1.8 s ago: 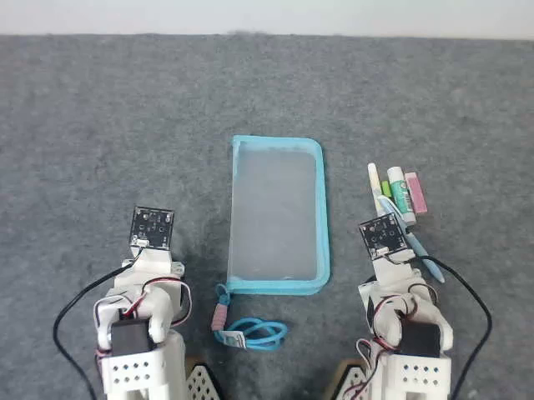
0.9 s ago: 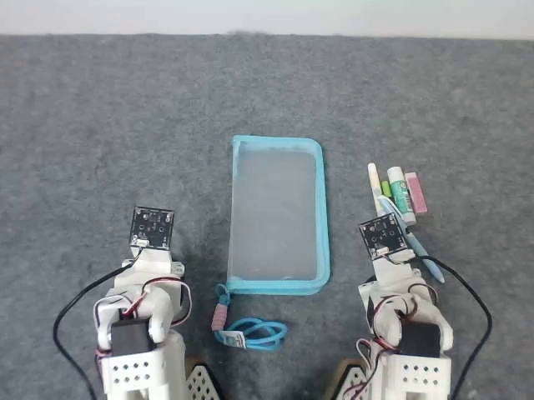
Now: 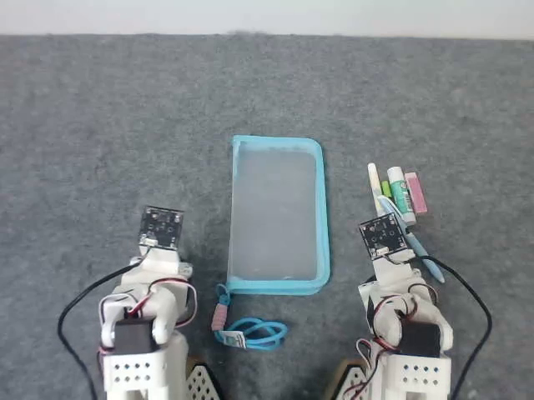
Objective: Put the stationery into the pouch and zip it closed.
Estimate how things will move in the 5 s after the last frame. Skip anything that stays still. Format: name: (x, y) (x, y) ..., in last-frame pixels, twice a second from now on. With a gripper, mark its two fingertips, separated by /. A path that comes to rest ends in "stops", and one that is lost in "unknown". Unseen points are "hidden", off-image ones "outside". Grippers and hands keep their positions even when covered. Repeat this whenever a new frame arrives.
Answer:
blue mesh zipper pouch: (278, 215) (278, 215) (278, 215) (278, 215) (284, 192) (291, 168) (295, 154) stops
light blue pen: (412, 239) (412, 239) (412, 239) (412, 239) (412, 239) (412, 239) (412, 239) (412, 239) (404, 236) (432, 217) (482, 206)
right gripper: (375, 268)/(380, 266) (373, 262)/(379, 259) (329, 258)/(334, 252) (274, 279)/(277, 273) (306, 237)/(310, 232) (338, 196)/(344, 191) (411, 188)/(423, 180) (406, 230)/(426, 217) (401, 237)/(410, 231) (428, 218)/(436, 215) (477, 208)/(486, 206)

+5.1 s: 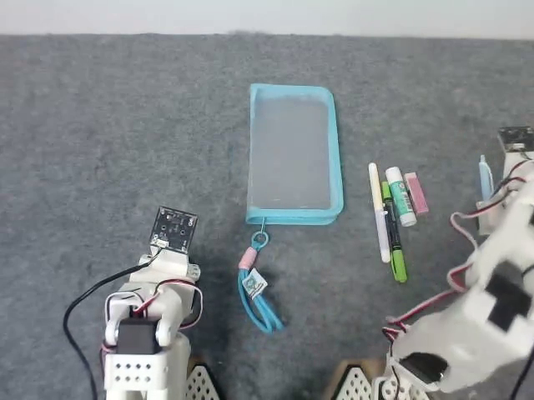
light blue pen: (492, 205) (486, 214) (484, 217) (484, 217) (484, 217) hidden hidden (484, 217) (488, 216) (503, 216) (503, 216)
white pen: (379, 212) (379, 212) (379, 212) (379, 212) (379, 212) (395, 199) (422, 176) (470, 209) stops
right gripper: (488, 207)/(496, 205) (477, 206)/(491, 202) (420, 205)/(436, 199) (369, 207)/(384, 201) (373, 213)/(384, 209) (392, 204)/(401, 201) (421, 187)/(431, 182) (466, 213)/(476, 208) (467, 213)/(487, 206) (452, 202)/(471, 194) (385, 215)/(404, 207)

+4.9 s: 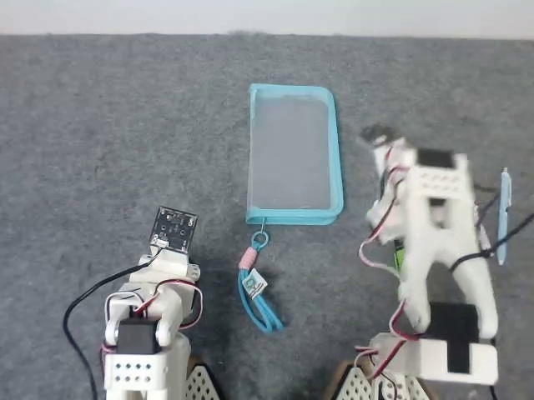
green and black marker: (395, 232) (395, 232) (389, 234) (398, 228) (470, 207) (486, 212) stops
right gripper: (386, 212)/(405, 205) (382, 224)/(399, 217) (380, 228)/(392, 224) (392, 223)/(400, 220) (464, 203)/(473, 200) (480, 209)/(492, 204) (468, 201)/(483, 196) (429, 181)/(446, 174) (388, 187)/(408, 178) (390, 190)/(410, 182) (387, 191)/(406, 182)

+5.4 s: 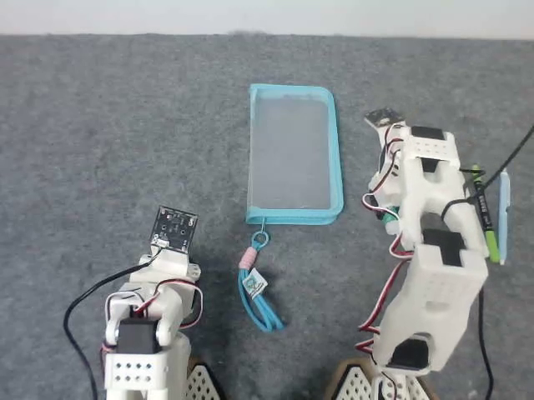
green and white glue stick: (388, 206) hidden hidden (446, 208) stops
left gripper: (175, 258)/(181, 259) (175, 258)/(181, 259) (175, 258)/(181, 259) (175, 258)/(181, 259) (165, 258)/(171, 259) (156, 258)/(162, 259) (152, 258)/(158, 259) (152, 258)/(158, 259) (151, 257)/(157, 258) (149, 253)/(156, 254) (149, 252)/(155, 252)
right gripper: (380, 205)/(396, 199) (391, 193)/(408, 187) (402, 182)/(420, 174) (385, 167)/(404, 158) (328, 201)/(347, 192) (272, 236)/(291, 225) (254, 249)/(271, 238) (262, 246)/(275, 238) (269, 244)/(280, 238) (278, 243)/(285, 238) (282, 242)/(287, 238)

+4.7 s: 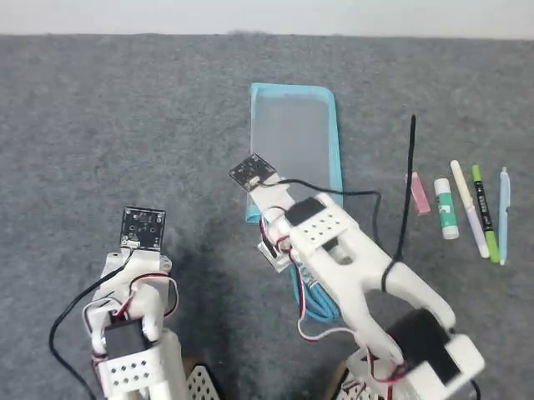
blue mesh zipper pouch: (295, 153) (297, 156) (303, 160) (305, 161) (300, 165) (295, 169) (301, 179) (308, 189) (304, 193) (275, 180) (263, 171)
left gripper: (149, 252)/(155, 252) (149, 252)/(155, 252) (147, 241)/(168, 247) (157, 197)/(199, 205) (220, 198)/(267, 217) (219, 199)/(261, 212) (218, 205)/(245, 214) (217, 212)/(229, 216) (218, 215)/(223, 217) (208, 212)/(213, 214) (204, 212)/(210, 213)
right gripper: (281, 242)/(287, 238) (282, 242)/(287, 238) (287, 230)/(293, 225) (291, 227)/(297, 223) (279, 233)/(285, 228) (278, 238)/(284, 233) (275, 248)/(280, 242) (272, 258)/(276, 251) (270, 262)/(275, 255) (294, 245)/(299, 239) (336, 226)/(342, 220)

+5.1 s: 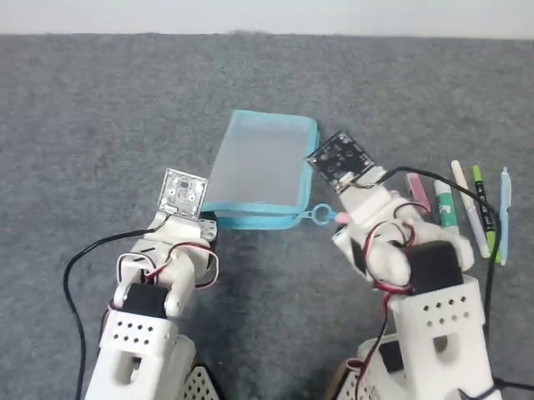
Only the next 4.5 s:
blue mesh zipper pouch: (262, 170) (263, 177) (266, 182) (268, 182) (268, 182) (268, 182) (268, 182) (269, 180) (271, 177) (272, 174)
left gripper: (204, 212)/(209, 213) (204, 212)/(209, 213) (209, 213)/(214, 214) (211, 213)/(216, 215) (211, 213)/(216, 215) (211, 213)/(216, 215) (211, 213)/(216, 215) (213, 212)/(218, 214) (215, 211)/(220, 213) (217, 210)/(223, 212)
right gripper: (345, 222)/(351, 217) (353, 223)/(370, 212) (323, 246)/(344, 228) (307, 263)/(334, 236) (308, 263)/(343, 231) (308, 264)/(345, 226) (311, 266)/(347, 230) (325, 256)/(352, 230) (341, 243)/(358, 228) (357, 231)/(363, 226)

